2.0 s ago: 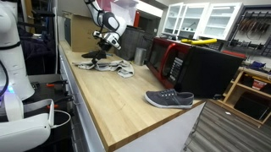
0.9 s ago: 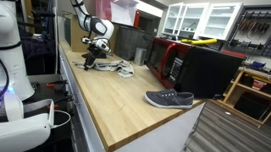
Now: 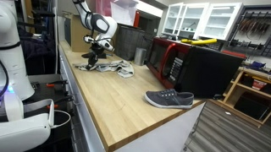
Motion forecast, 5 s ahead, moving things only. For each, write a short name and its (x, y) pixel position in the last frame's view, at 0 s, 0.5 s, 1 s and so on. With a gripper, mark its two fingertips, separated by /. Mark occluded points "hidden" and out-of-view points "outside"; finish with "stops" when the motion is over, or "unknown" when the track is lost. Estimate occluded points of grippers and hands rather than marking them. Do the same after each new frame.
patterned white towel: (109, 68) (109, 69) (107, 70) (104, 70) (107, 71) (109, 78) stops
gripper: (88, 69)/(88, 69) (92, 67)/(92, 67) (94, 61)/(94, 61) (96, 51)/(96, 51) (114, 52)/(113, 52) (122, 56)/(118, 57) (112, 55)/(105, 54) (103, 57)/(101, 54) (106, 59)/(108, 54) (113, 61)/(116, 57) (118, 64)/(121, 60)

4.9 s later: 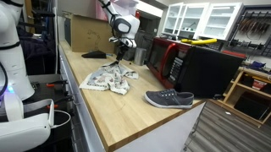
patterned white towel: (109, 79) (109, 79) (109, 79) (109, 79) (109, 78) (109, 76) (108, 73) (104, 70) (100, 72) stops
gripper: (117, 64)/(120, 60) (121, 67)/(124, 63) (119, 69)/(123, 66) (119, 70)/(121, 68) (120, 67)/(120, 67) (120, 54)/(120, 54) (110, 45)/(110, 45) (98, 40)/(98, 40) (88, 37)/(87, 36) (94, 42)/(93, 37) (103, 58)/(102, 52)

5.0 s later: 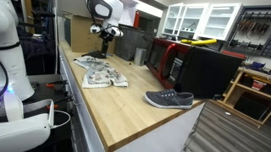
patterned white towel: (100, 73) (100, 73) (100, 73) (100, 73) (106, 76) (112, 78) stops
gripper: (103, 58)/(102, 52) (107, 70)/(106, 64) (103, 80)/(103, 75) (103, 84)/(103, 81) (108, 84)/(108, 83) (120, 88)/(120, 88) (123, 87)/(123, 85) (123, 73)/(123, 71) (116, 66)/(115, 63) (110, 64)/(109, 60) (109, 63)/(109, 59)

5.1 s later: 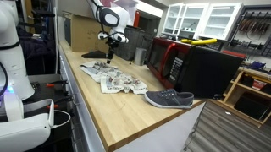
gripper: (109, 63)/(108, 59) (111, 64)/(111, 60) (115, 67)/(115, 63) (118, 69)/(118, 65) (115, 69)/(115, 66) (115, 69)/(115, 67) (116, 68)/(116, 68) (115, 65)/(115, 65) (111, 58)/(111, 57) (105, 52)/(106, 52) (106, 48)/(106, 48)

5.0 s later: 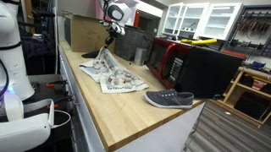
gripper: (106, 48)/(106, 48) (110, 49)/(110, 49) (109, 48)/(110, 48) (111, 43)/(114, 43) (108, 41)/(112, 40) (101, 57)/(100, 54) (93, 67)/(89, 63) (89, 65)/(84, 60) (89, 65)/(84, 60) (93, 64)/(87, 58) (93, 65)/(87, 59)

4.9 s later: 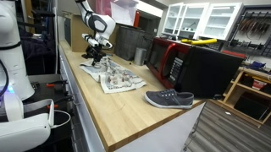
gripper: (93, 65)/(87, 59) (94, 65)/(88, 59) (94, 67)/(87, 61) (93, 66)/(87, 62) (90, 65)/(89, 64) (90, 65)/(86, 62) (84, 62)/(84, 62) (80, 58)/(79, 58) (72, 48)/(69, 46) (85, 48)/(78, 41) (98, 58)/(92, 52)

